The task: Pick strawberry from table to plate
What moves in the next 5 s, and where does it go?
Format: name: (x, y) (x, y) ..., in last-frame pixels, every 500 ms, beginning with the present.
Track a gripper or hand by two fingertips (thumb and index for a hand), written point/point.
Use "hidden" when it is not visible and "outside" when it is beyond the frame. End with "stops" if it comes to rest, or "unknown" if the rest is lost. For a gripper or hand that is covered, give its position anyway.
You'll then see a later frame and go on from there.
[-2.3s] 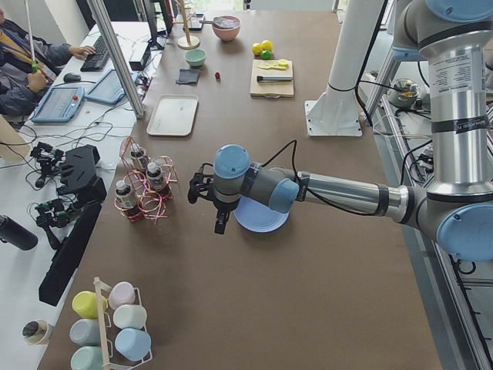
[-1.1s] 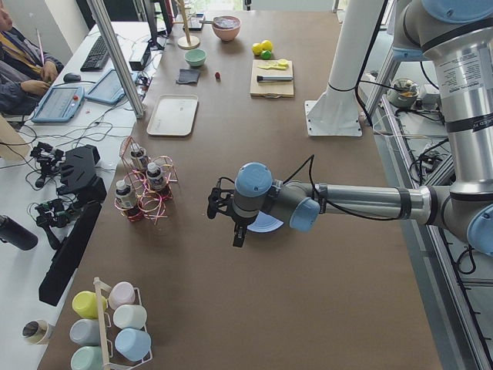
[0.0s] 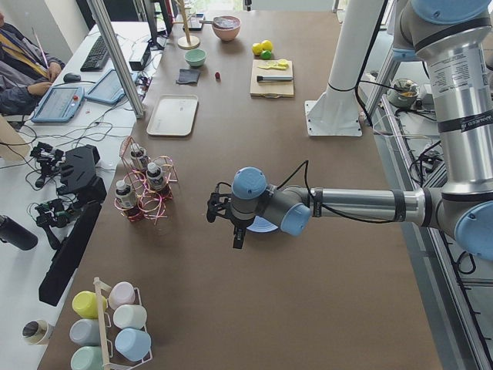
blue plate: (261, 208) (261, 208) (261, 208) (261, 208) (260, 207) (255, 197) (249, 168) (243, 140) (242, 124) (249, 121) (255, 118)
left gripper: (237, 248)/(239, 244) (243, 247)/(245, 242) (248, 246)/(250, 241) (251, 244)/(252, 239) (253, 241)/(254, 236) (251, 230)/(252, 226) (248, 195)/(249, 191) (245, 160)/(246, 156) (246, 140)/(247, 137) (253, 137)/(253, 134) (259, 134)/(259, 131)
right gripper: (248, 10)/(249, 8) (248, 11)/(249, 10) (249, 12)/(250, 11) (249, 13)/(250, 12) (248, 14)/(248, 13) (242, 18)/(242, 16) (232, 33)/(232, 31) (223, 47)/(223, 45) (218, 58)/(218, 56) (217, 66)/(217, 64) (217, 74)/(217, 71)

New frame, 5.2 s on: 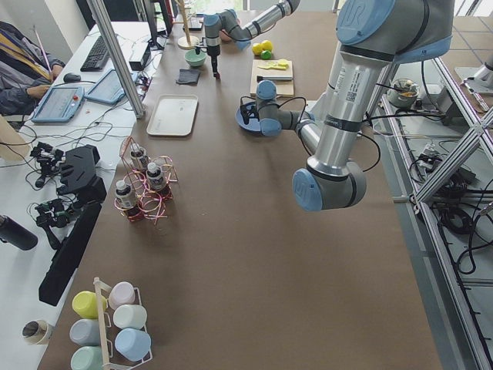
red strawberry: (217, 76) (217, 75) (217, 75) (217, 75) (239, 91) (258, 106) (260, 115) stops
left gripper: (262, 133)/(262, 129) (262, 133)/(262, 129) (261, 133)/(261, 129) (261, 134)/(261, 130) (246, 157)/(246, 153) (233, 178)/(234, 174) (232, 183)/(233, 179) (230, 182)/(232, 178) (229, 181)/(231, 177) (220, 186)/(222, 182) (212, 200)/(215, 196)
right gripper: (216, 78)/(216, 75) (216, 77)/(216, 74) (216, 77)/(216, 74) (217, 77)/(217, 74) (239, 93)/(239, 90) (258, 108)/(258, 105) (260, 115)/(260, 112) (252, 101)/(252, 98) (244, 87)/(244, 83) (234, 58)/(235, 55) outside

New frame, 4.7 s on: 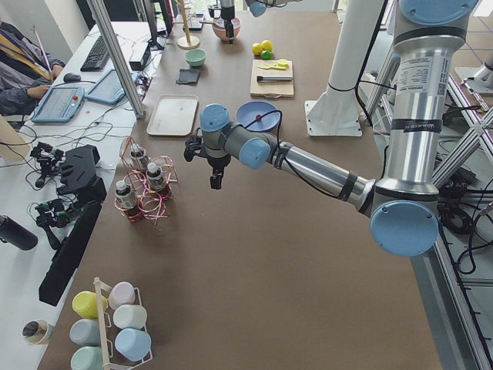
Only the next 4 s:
left gripper: (215, 189)/(217, 185) (209, 207)/(213, 204) (203, 225)/(208, 223) (203, 242)/(208, 241) (206, 259)/(212, 256) (212, 265)/(217, 262) (219, 267)/(224, 264) stops
hand on the right: (52, 74)/(55, 79) (52, 74)/(55, 79) (52, 74)/(55, 79) (52, 74)/(55, 79) (52, 74)/(55, 79) (52, 74)/(55, 79) (52, 74)/(55, 79) (61, 61)/(67, 61) (67, 53)/(75, 50)

